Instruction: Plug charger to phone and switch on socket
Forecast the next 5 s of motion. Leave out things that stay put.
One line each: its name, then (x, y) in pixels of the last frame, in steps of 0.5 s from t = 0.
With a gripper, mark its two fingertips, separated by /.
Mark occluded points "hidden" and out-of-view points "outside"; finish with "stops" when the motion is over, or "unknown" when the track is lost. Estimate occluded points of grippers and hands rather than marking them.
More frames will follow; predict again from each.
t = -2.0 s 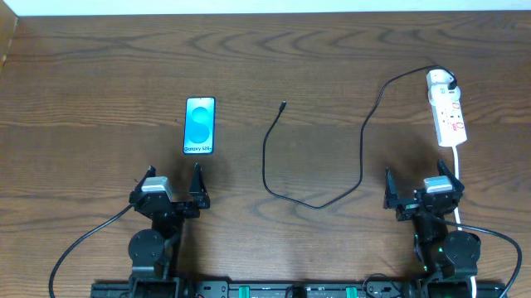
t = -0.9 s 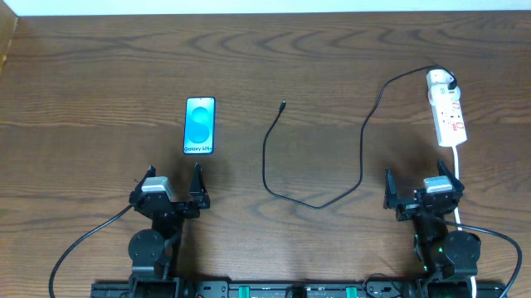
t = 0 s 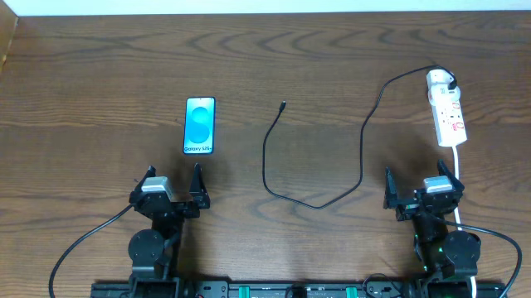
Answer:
robot's left gripper: (154, 167)/(197, 167) (154, 167)/(197, 167) (154, 167)/(197, 167) (154, 167)/(197, 167) (154, 167)/(197, 167) (158, 170)/(199, 169) (156, 167)/(198, 166) (153, 162)/(197, 162) (155, 146)/(200, 147) (159, 124)/(203, 123) (164, 111)/(206, 110)

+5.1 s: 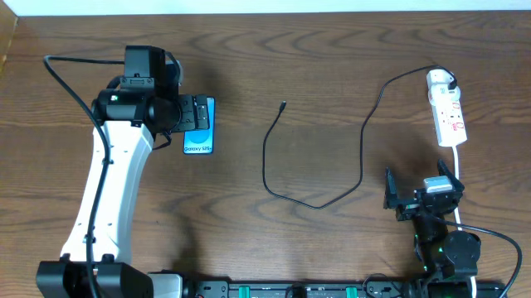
robot's left gripper: (164, 112)/(206, 111) (164, 105)/(206, 104) (161, 93)/(204, 91) (168, 91)/(208, 89) (169, 92)/(209, 92) (176, 109)/(212, 109) (178, 113)/(213, 112) (179, 118)/(213, 116) (180, 122)/(214, 120) stops

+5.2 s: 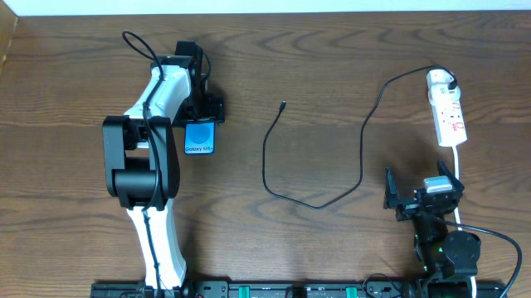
smartphone with blue screen: (200, 126) (201, 127) (202, 127) (202, 125) (207, 122) (211, 124) (212, 129) (216, 132) stops
robot's left gripper: (185, 123)/(216, 121) (187, 123)/(214, 121) (188, 123)/(213, 122) (187, 122)/(213, 120) (195, 116)/(221, 114) (198, 124)/(223, 122) (198, 125)/(224, 123) (201, 126)/(228, 127) (200, 128)/(229, 128) stops

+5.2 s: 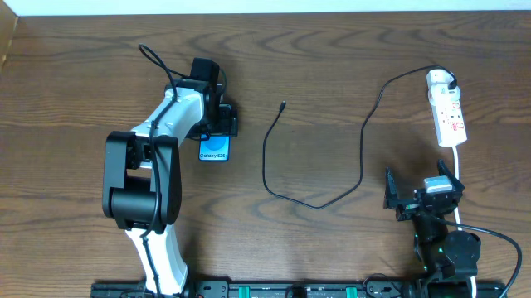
smartphone with blue screen: (216, 132) (214, 132) (214, 131) (216, 125) (230, 125) (247, 127) (260, 124) (266, 121) (270, 120) stops
robot's left gripper: (199, 129)/(230, 130) (200, 129)/(227, 130) (201, 130)/(227, 131) (201, 119)/(228, 120) (221, 124)/(247, 122) (237, 127)/(260, 119) (251, 127)/(271, 113) (256, 126)/(274, 108) (265, 128)/(279, 105) (268, 130)/(277, 103) (268, 131)/(277, 102)

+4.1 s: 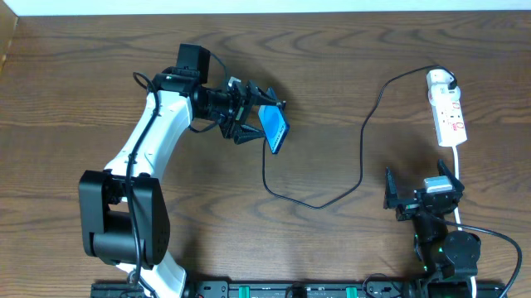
robot's left gripper: (266, 129)/(279, 104) (268, 130)/(277, 102) (268, 131)/(277, 102) (270, 130)/(275, 100) (271, 129)/(275, 98) (271, 128)/(275, 98) (271, 128)/(275, 98) (271, 128)/(275, 98) (271, 128)/(275, 98) (269, 128)/(274, 98) (258, 127)/(263, 99)
robot's right gripper: (388, 169)/(435, 161) (388, 169)/(435, 161) (388, 169)/(435, 161) (388, 169)/(435, 161) (388, 168)/(435, 162) (383, 168)/(426, 162) (381, 139)/(425, 133) (378, 112)/(416, 106) (368, 96)/(400, 93) (363, 90)/(393, 89) (332, 88)/(357, 90)

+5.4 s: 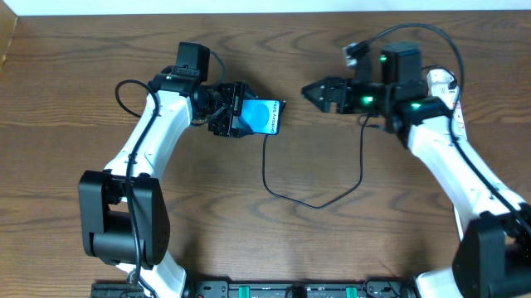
smartphone with blue screen: (254, 117) (251, 117) (251, 117) (251, 117) (253, 116) (272, 92) (280, 61) (276, 48) (269, 53) (268, 52) (265, 52)
robot's left gripper: (250, 127)/(255, 99) (249, 127)/(254, 99) (249, 127)/(254, 99) (249, 127)/(254, 99) (249, 126)/(254, 98) (251, 114)/(256, 87) (257, 80)/(264, 55) (262, 68)/(269, 44) (260, 53)/(264, 40) (262, 45)/(265, 37) (262, 41)/(262, 37)
robot's right gripper: (301, 91)/(322, 93) (265, 108)/(280, 106) (253, 118)/(266, 116) (255, 117)/(261, 116) (259, 115)/(259, 115) (278, 95)/(278, 95) (289, 60)/(289, 60) (286, 49)/(286, 49) (277, 54)/(277, 54) (276, 54)/(276, 54) (270, 54)/(270, 54)

